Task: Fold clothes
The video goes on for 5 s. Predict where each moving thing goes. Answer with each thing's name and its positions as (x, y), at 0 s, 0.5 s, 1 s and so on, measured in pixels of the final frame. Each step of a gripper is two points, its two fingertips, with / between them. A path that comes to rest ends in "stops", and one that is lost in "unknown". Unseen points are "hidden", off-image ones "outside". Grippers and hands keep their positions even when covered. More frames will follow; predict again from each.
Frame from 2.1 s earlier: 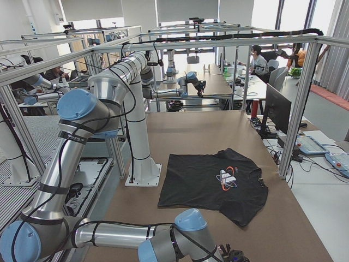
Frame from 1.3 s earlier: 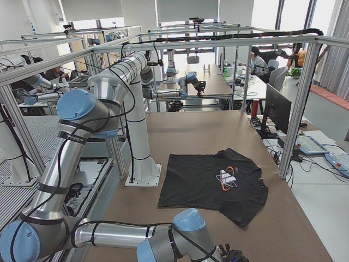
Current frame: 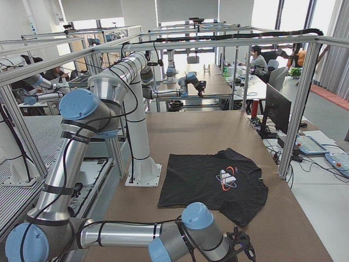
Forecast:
left gripper: outside outside (254, 240)/(252, 228) (246, 235)/(244, 224) (244, 233)/(242, 224) (244, 232)/(242, 225) (244, 231)/(243, 227) (243, 218)/(242, 215) (240, 196)/(240, 194) (236, 190)/(236, 188) (231, 189)/(231, 187)

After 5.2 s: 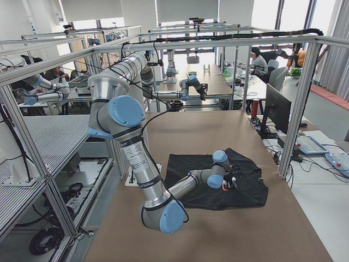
left gripper: (229, 189)/(229, 187) (228, 190)/(228, 187) (227, 191)/(226, 188) (225, 193)/(224, 189) (223, 194)/(222, 188) (222, 192)/(221, 186) stops
right gripper: (203, 100)/(205, 100) (207, 103)/(208, 103) (216, 119)/(217, 118) (225, 134)/(226, 133) (230, 144)/(230, 142) (229, 146)/(230, 145) (229, 149)/(229, 148) (229, 148)/(230, 147) (231, 149)/(232, 148) (232, 153)/(233, 152) (232, 156)/(234, 156)

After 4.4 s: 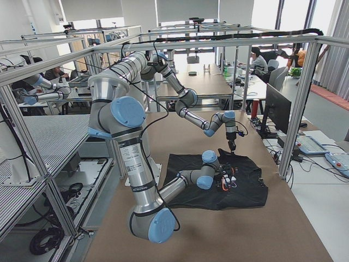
left gripper: (219, 191)/(219, 184) (219, 192)/(218, 185) (219, 193)/(218, 185) (219, 193)/(218, 186) (218, 194)/(218, 187) (218, 194)/(218, 187) (215, 198)/(215, 191) (211, 203)/(211, 195) (189, 207)/(189, 200) (165, 212)/(166, 204) (160, 210)/(162, 202)
right gripper: (232, 152)/(233, 151) (232, 155)/(234, 155) (232, 159)/(234, 158) (233, 162)/(235, 161) (236, 161)/(238, 159) (239, 160)/(242, 157) (233, 159)/(236, 156) (225, 158)/(226, 156) (214, 155)/(216, 154) (203, 153)/(205, 152) (203, 153)/(205, 152)

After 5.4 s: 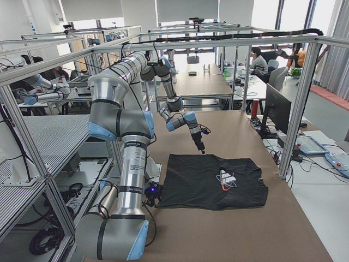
left gripper: (156, 208)/(158, 201) (158, 208)/(160, 202) (159, 208)/(161, 203) (160, 205)/(161, 202) (159, 203)/(160, 201) (158, 204)/(158, 202) (157, 204)/(158, 202) (157, 204)/(158, 202) (161, 200)/(161, 199) (165, 196)/(165, 195) (182, 194)/(182, 193)
right gripper: (203, 154)/(204, 153) (203, 155)/(204, 153) (201, 155)/(203, 154) (193, 154)/(195, 153) (185, 154)/(186, 153) (175, 155)/(176, 154) (169, 156)/(171, 154) (169, 156)/(170, 154) (171, 153)/(172, 152) (174, 151)/(175, 150) (189, 148)/(190, 148)

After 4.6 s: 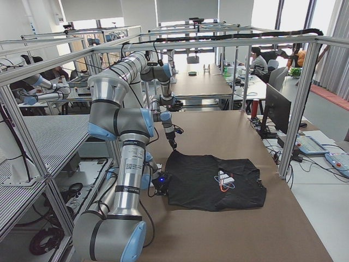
black printed T-shirt: (214, 183) (220, 183) (225, 183) (228, 182) (232, 182) (234, 182) (235, 183) (237, 183) stops
left gripper: (166, 195)/(166, 194) (187, 194)/(187, 192) (207, 193)/(207, 191) (221, 193)/(221, 191) (235, 193)/(235, 191) (247, 194)/(247, 192) (256, 197)/(256, 196) (255, 200)/(256, 197) (249, 200)/(251, 197) (243, 201)/(246, 197) (229, 206)/(232, 203)
right gripper: (174, 150)/(176, 150) (193, 148)/(194, 147) (210, 146)/(211, 145) (215, 144)/(216, 143) (219, 142)/(220, 141) (224, 142)/(225, 142) (230, 145)/(231, 144) (234, 144)/(236, 144) (235, 143)/(240, 144) (236, 142)/(243, 144) (237, 142)/(244, 143)

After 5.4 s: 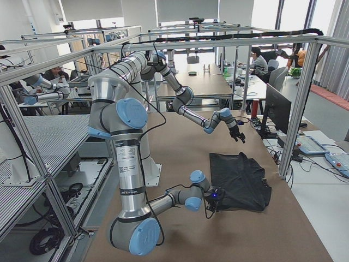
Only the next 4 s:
black printed T-shirt: (239, 183) (239, 183) (238, 183) (226, 185) (206, 187) (199, 188) stops
left gripper: (214, 213)/(218, 210) (212, 210)/(215, 208) (210, 206)/(211, 205) (194, 199)/(195, 198) (170, 190)/(171, 189) (161, 187)/(165, 185) (160, 188)/(167, 184) stops
right gripper: (237, 142)/(244, 143) (237, 142)/(244, 143) (237, 142)/(244, 144) (236, 143)/(244, 144) (236, 143)/(243, 145) (229, 147)/(237, 148) (216, 152)/(223, 154) (212, 155)/(219, 156) (210, 158)/(215, 158)

